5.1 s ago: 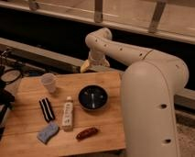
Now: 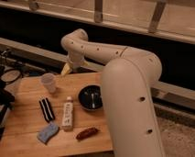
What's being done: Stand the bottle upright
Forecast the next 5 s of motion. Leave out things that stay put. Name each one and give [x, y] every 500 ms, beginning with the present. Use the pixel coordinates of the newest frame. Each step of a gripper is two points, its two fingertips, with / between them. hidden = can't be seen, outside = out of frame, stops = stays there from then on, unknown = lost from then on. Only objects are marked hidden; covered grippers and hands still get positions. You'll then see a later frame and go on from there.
robot's right gripper: [66, 77]/[88, 68] [61, 81]/[83, 71] [61, 82]/[83, 71] [54, 89]/[76, 78] [54, 91]/[76, 79] [53, 92]/[75, 81] [51, 94]/[74, 86] [53, 97]/[76, 88] [51, 97]/[74, 89] [48, 100]/[72, 91] [48, 102]/[72, 94]

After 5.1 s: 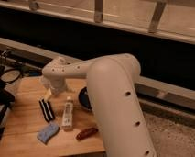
clear plastic bottle with white label: [68, 115] [68, 115] [67, 115] [67, 116] [67, 116] [66, 116] [66, 117] [66, 117] stops
robot's right gripper: [48, 102]/[72, 94] [47, 103]/[71, 95] [48, 104]/[71, 96] [49, 105]/[72, 97] [51, 105]/[74, 99] [55, 106]/[69, 102] [60, 105]/[64, 104] [61, 104]/[62, 104] [60, 104]/[62, 104] stops

